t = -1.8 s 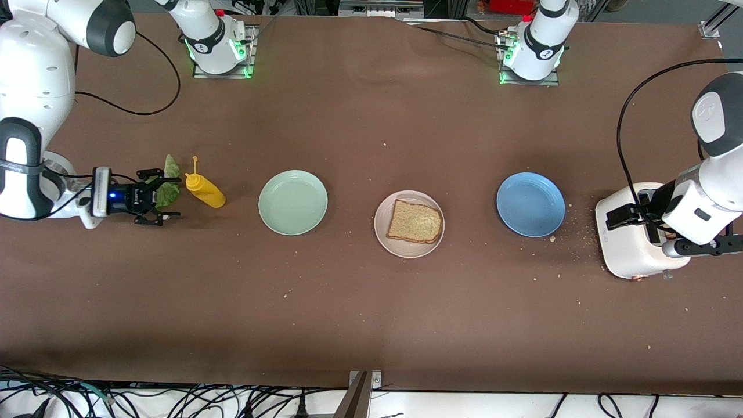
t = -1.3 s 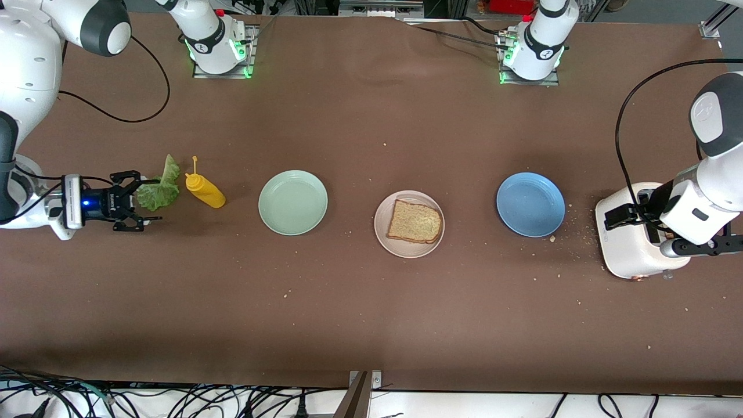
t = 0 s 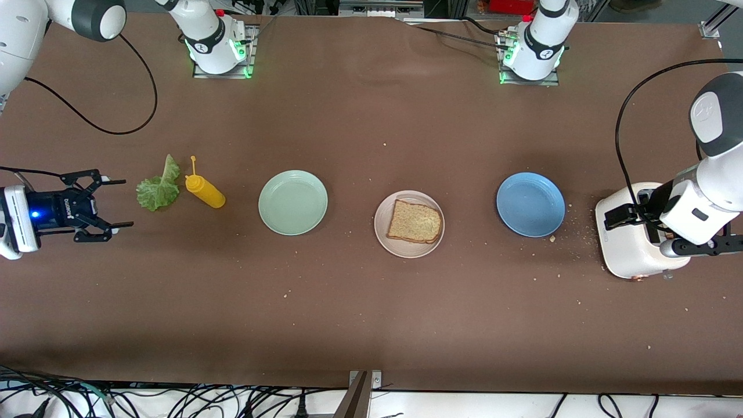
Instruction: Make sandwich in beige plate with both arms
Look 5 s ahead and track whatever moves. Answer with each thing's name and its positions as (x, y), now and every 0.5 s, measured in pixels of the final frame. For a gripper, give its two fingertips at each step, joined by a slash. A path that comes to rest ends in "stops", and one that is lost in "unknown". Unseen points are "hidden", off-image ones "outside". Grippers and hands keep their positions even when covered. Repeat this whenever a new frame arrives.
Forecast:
robot's right gripper: (134, 221)/(127, 183) (138, 221)/(131, 181) (117, 213)/(117, 175) (91, 187)/(111, 155) (66, 165)/(113, 149) (78, 164)/(123, 169) (82, 178)/(120, 187) (104, 178)/(138, 186) (124, 172)/(153, 180) (129, 163)/(156, 172) (140, 175)/(166, 184)

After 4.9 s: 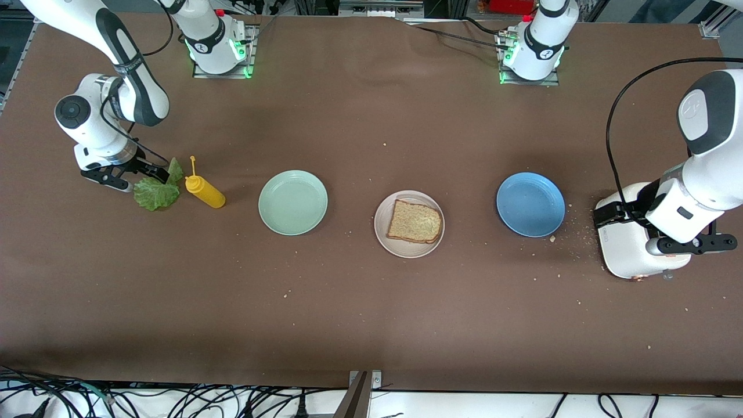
green lettuce leaf: (158, 189) (164, 196) (166, 197) (166, 197) (164, 198) (151, 200) (118, 196) (205, 202) (300, 208) (372, 211) (405, 216)
robot's right gripper: (137, 172)/(163, 181) (149, 178)/(173, 189) (152, 188)/(174, 201) (160, 185)/(181, 198) (170, 189)/(180, 195) (163, 196)/(165, 197) (126, 187)/(128, 187) (184, 177)/(187, 178) (296, 185)/(299, 184) (377, 191)/(380, 190) (411, 197)/(413, 197)

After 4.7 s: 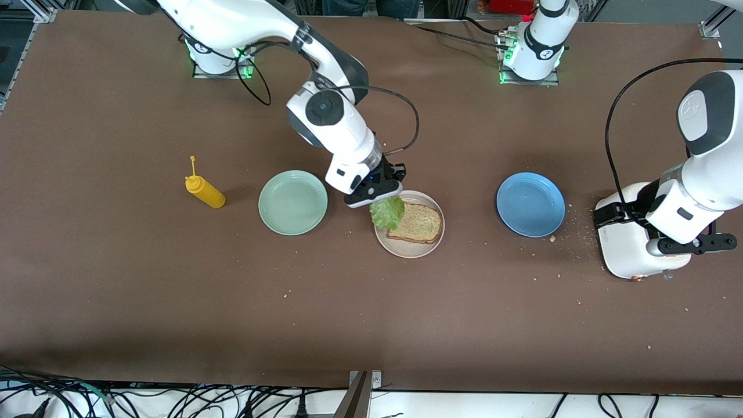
green lettuce leaf: (387, 211) (412, 217) (411, 221) stops
slice of toast: hidden hidden hidden hidden hidden (672, 212) (672, 212) (676, 212) (682, 212) (660, 208) (577, 212)
robot's left gripper: (596, 223)/(637, 220) (596, 223)/(637, 220) (597, 223)/(638, 220) (600, 223)/(640, 220) (634, 224)/(677, 219) (671, 215)/(713, 211) (663, 215)/(702, 211) (672, 211)/(690, 210) (684, 208)/(688, 208) (695, 201)/(699, 201) (580, 207)/(581, 208)
robot's right gripper: (388, 192)/(391, 191) (417, 201)/(419, 201) (413, 207)/(419, 205) (389, 216)/(419, 208) (319, 226)/(356, 216) (180, 230)/(226, 217) (70, 228)/(121, 220) (55, 221)/(104, 215) (46, 219)/(95, 215) stops

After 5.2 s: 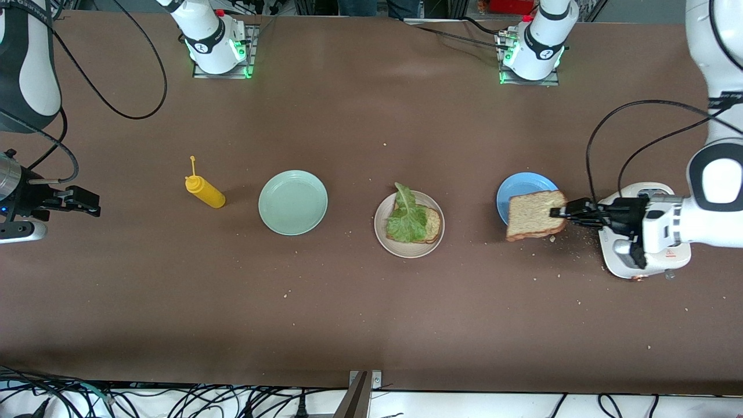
slice of toast: (535, 215) (494, 209) (473, 203) (450, 206) (429, 209) (420, 207) (418, 215) stops
robot's left gripper: (550, 212)/(552, 213) (509, 208)/(510, 209) (482, 203)/(483, 204) (464, 207)/(465, 208) (442, 210)/(443, 211) (432, 207)/(433, 208) (429, 210)/(432, 218) (438, 214)/(441, 230) (461, 227)/(463, 242) (508, 235)/(514, 253) (566, 225)/(585, 241)
robot's right gripper: (50, 216)/(96, 213) (51, 216)/(97, 213) (49, 217)/(94, 211) (52, 217)/(93, 212) (54, 218)/(94, 213) (53, 218)/(93, 214) (53, 218)/(93, 216) (1, 201)/(48, 201) outside/(36, 172) outside/(42, 166) (3, 169)/(48, 169)

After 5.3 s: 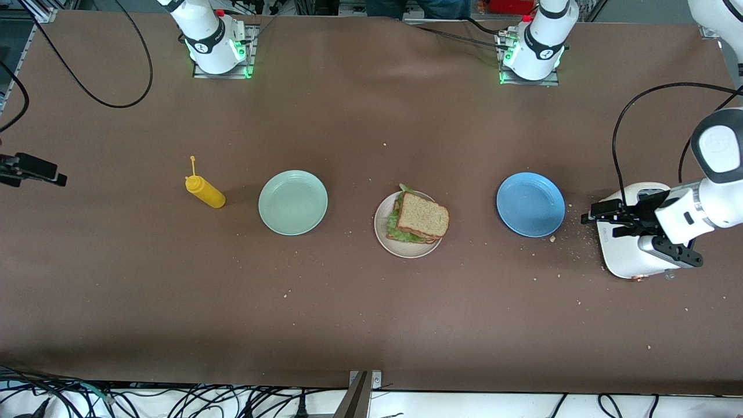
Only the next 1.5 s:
robot's left gripper: (583, 220)/(612, 232) (599, 204)/(640, 214) (616, 196)/(659, 205) (618, 180)/(663, 183)
robot's right gripper: (22, 183)/(64, 182) (37, 193)/(77, 192) (37, 188)/(77, 187) (56, 177)/(99, 177)

